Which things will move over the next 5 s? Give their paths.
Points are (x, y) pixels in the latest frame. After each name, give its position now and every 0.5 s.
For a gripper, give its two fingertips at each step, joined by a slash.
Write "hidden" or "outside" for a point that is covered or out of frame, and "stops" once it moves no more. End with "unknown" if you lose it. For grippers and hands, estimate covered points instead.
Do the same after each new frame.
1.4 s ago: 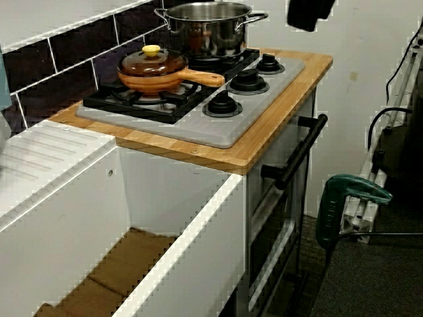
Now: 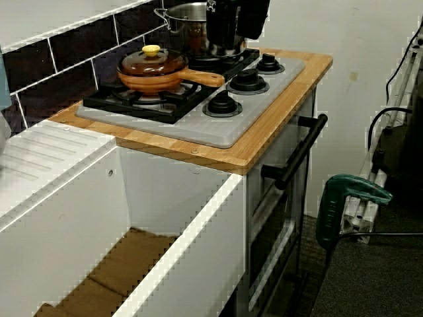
orange frying pan: (161, 77) (161, 77) (161, 77) (161, 77) (161, 77) (164, 64) (168, 51) (169, 32) (169, 10) hidden hidden
glass lid with yellow knob: (152, 62) (152, 62) (152, 62) (152, 62) (152, 62) (156, 49) (159, 35) hidden hidden hidden hidden
black robot gripper: (220, 46)/(249, 37) (212, 63)/(239, 54) (204, 80)/(229, 71) (200, 88)/(223, 79) (200, 91)/(219, 82) (206, 77)/(224, 69) (212, 63)/(229, 57) (215, 40)/(230, 37) (215, 12)/(227, 12) outside outside

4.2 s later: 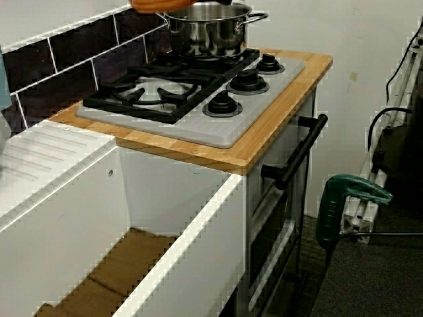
orange frying pan: (169, 1) hidden hidden hidden hidden hidden (206, 53) (204, 55) (203, 58) (204, 60) (205, 62)
glass lid with yellow knob: hidden hidden hidden hidden hidden hidden (192, 50) (160, 61) (128, 73) (113, 79) (109, 81)
black robot gripper: (215, 1)/(225, 3) outside outside outside outside outside (228, 7)/(246, 6) (229, 20)/(247, 17) (230, 32)/(248, 29) (233, 40)/(252, 37) (239, 45)/(258, 42)

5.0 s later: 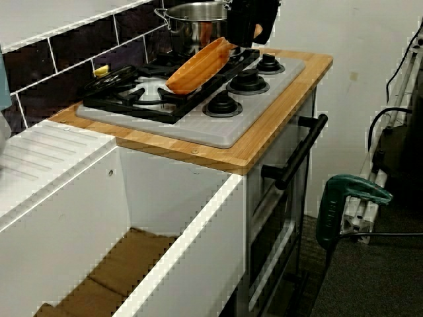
orange frying pan: (205, 62) (208, 72) (211, 81) (213, 85) (213, 85) (213, 85) (213, 85) (204, 65) (196, 45) (189, 28) hidden
black robot gripper: (239, 45)/(258, 42) (240, 50)/(262, 46) (241, 55)/(266, 50) (233, 61)/(260, 56) (218, 69)/(248, 63) (209, 75)/(237, 69) (219, 76)/(233, 70) (214, 56)/(228, 51) (209, 36)/(222, 32) (206, 20)/(218, 17) outside

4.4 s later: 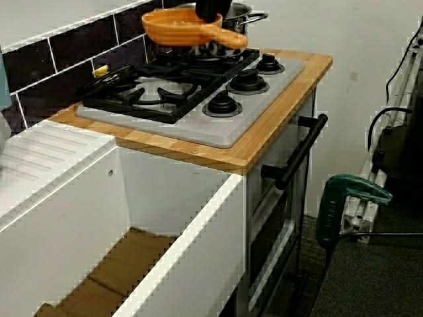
orange frying pan: (189, 28) hidden hidden hidden (172, 0) (169, 19) (166, 38) (168, 51) (172, 60) (175, 68) (178, 77)
black robot gripper: (206, 20)/(218, 17) outside outside outside outside outside (177, 38)/(189, 34) (179, 42)/(191, 38) (182, 50)/(194, 46) (184, 54)/(196, 51) (185, 59)/(198, 55)

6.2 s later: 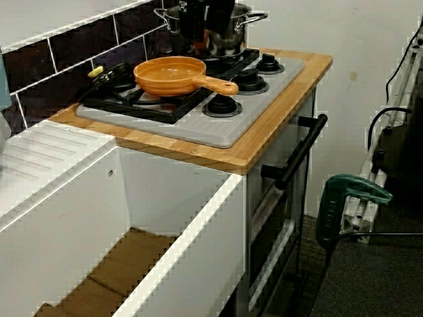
orange frying pan: (178, 77) (178, 77) (178, 77) (178, 77) (178, 77) (178, 77) (181, 74) (183, 71) (176, 50) (166, 25) (166, 9)
black robot gripper: (191, 40)/(216, 30) (203, 52)/(230, 43) (216, 64)/(244, 55) (217, 76)/(244, 67) (210, 89)/(235, 78) (205, 99)/(229, 86) (211, 96)/(232, 85) (216, 93)/(235, 83) (209, 71)/(227, 62) (199, 44)/(217, 35) (195, 25)/(213, 18)

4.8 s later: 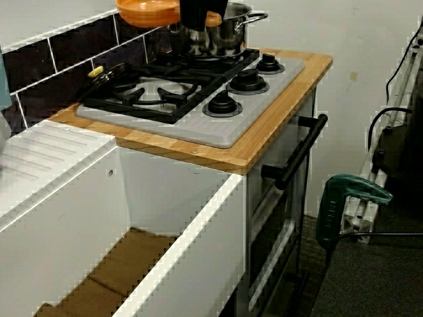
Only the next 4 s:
orange frying pan: (160, 11) (176, 6) (192, 2) hidden hidden hidden hidden hidden hidden
black robot gripper: (192, 28)/(211, 20) (198, 19)/(215, 15) (204, 10)/(219, 10) (210, 5)/(223, 8) (216, 4)/(226, 6) (219, 2)/(227, 4) (221, 1)/(228, 3) (220, 2)/(228, 4) (219, 4)/(227, 6)

